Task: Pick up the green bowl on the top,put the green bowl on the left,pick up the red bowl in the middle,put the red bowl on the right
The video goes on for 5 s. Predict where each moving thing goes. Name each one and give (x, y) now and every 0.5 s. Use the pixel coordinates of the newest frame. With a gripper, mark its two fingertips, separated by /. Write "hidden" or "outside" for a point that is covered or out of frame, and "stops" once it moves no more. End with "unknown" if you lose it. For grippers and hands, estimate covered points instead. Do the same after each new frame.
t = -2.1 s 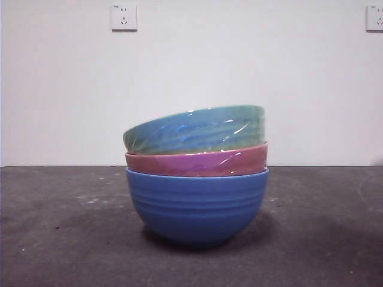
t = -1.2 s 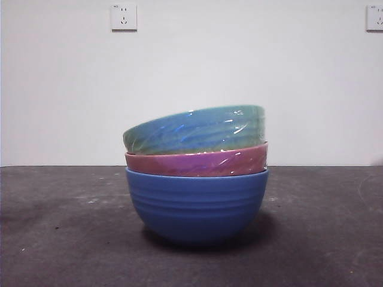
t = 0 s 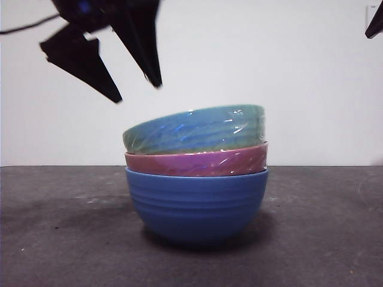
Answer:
green bowl: (196, 149) (197, 150) (204, 150) (182, 120) (97, 77) (58, 176) (56, 196) stops
red bowl: (197, 181) (198, 181) (206, 182) (208, 182) (209, 182) (209, 182) (209, 182) (210, 182) (212, 182) (202, 145) (279, 98)
blue bowl: (197, 205) (199, 205) (206, 206) (208, 207) (209, 207) stops
left gripper: (119, 100)/(159, 85) (126, 147)/(158, 137) (143, 137)/(149, 135) (129, 95)/(134, 94) (48, 51)/(54, 50) (11, 148)/(19, 147) (4, 163)/(26, 162) (0, 108)/(24, 102) (0, 33)/(6, 19) (0, 21)/(4, 5) (0, 18)/(6, 3)
right gripper: (368, 36)/(382, 60) (368, 36)/(382, 60) (368, 36)/(382, 60) (368, 36)/(382, 60) (367, 37)/(382, 61) (348, 38)/(371, 61) (294, 33)/(322, 58) (260, 78)/(282, 95) (260, 148)/(269, 151) (247, 120)/(254, 121) (324, 75)/(330, 76)

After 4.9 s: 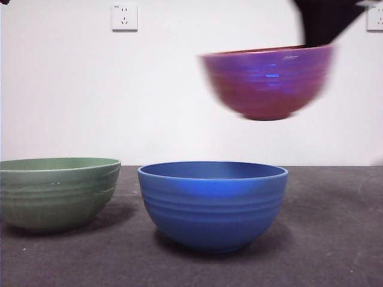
red bowl: (267, 83) (324, 160) (322, 192) stops
right gripper: (311, 56)/(317, 57) (372, 148)/(379, 149) (348, 164)/(375, 161) outside outside outside outside outside outside outside outside

